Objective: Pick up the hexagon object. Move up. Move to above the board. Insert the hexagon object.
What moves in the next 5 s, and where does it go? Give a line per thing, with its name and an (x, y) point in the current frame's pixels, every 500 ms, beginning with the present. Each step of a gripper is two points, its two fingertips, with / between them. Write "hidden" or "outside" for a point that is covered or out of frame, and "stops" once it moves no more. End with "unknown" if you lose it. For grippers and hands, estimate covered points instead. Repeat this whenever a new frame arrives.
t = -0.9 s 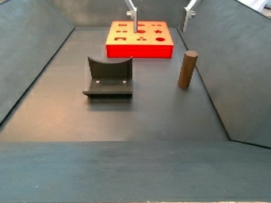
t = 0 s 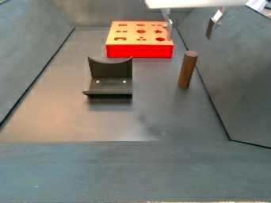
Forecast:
brown hexagonal peg: (188, 70) (188, 70) (188, 70) (190, 70) (192, 68) (191, 65) (194, 50) (197, 23) (196, 8) (194, 2) hidden
gripper: (171, 39)/(205, 38) (176, 50)/(206, 50) (178, 65)/(204, 62) (185, 64)/(197, 62) (185, 65)/(197, 64) (184, 63)/(196, 61) (188, 44)/(201, 43) (190, 16)/(204, 15) outside outside outside

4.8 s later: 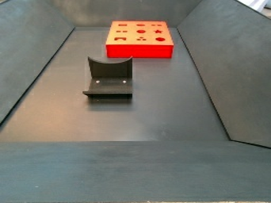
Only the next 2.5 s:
brown hexagonal peg: hidden hidden hidden hidden (159, 1) (164, 8)

